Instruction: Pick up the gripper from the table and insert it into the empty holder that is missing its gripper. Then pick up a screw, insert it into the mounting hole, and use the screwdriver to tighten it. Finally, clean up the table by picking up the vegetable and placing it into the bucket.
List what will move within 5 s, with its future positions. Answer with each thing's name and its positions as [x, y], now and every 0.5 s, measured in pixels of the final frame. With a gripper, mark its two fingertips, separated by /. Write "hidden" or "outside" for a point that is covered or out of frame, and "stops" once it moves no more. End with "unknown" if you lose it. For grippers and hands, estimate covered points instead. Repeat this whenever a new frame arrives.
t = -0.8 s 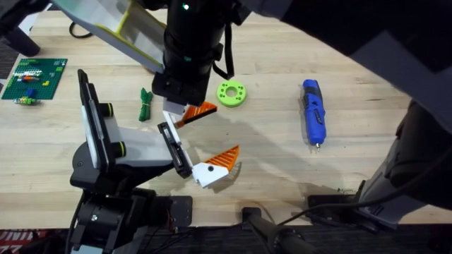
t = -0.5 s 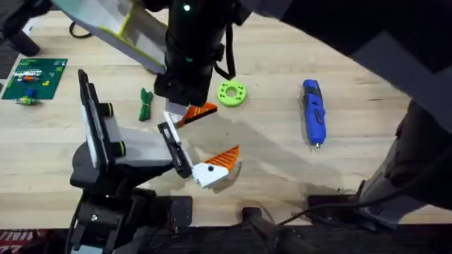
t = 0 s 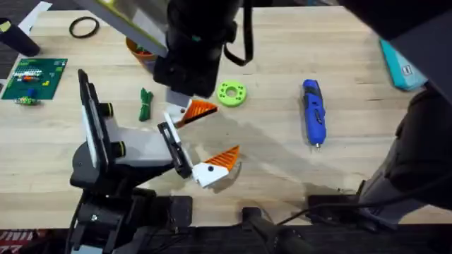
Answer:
right gripper: [179, 54]/[182, 39] [186, 60]/[189, 44] [182, 65]/[184, 49] [179, 66]/[182, 51] [178, 68]/[180, 52] [177, 69]/[179, 54] [177, 70]/[178, 54] [177, 70]/[178, 54] [175, 72]/[177, 56] stops

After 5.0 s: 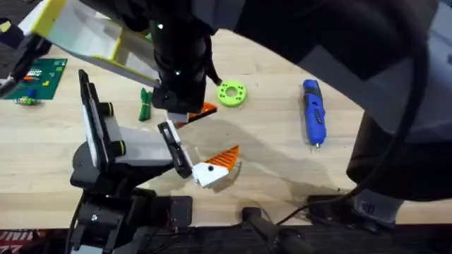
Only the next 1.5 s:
right gripper: [174, 73]/[175, 58] [174, 73]/[175, 58] [173, 87]/[176, 45] [169, 84]/[175, 36]

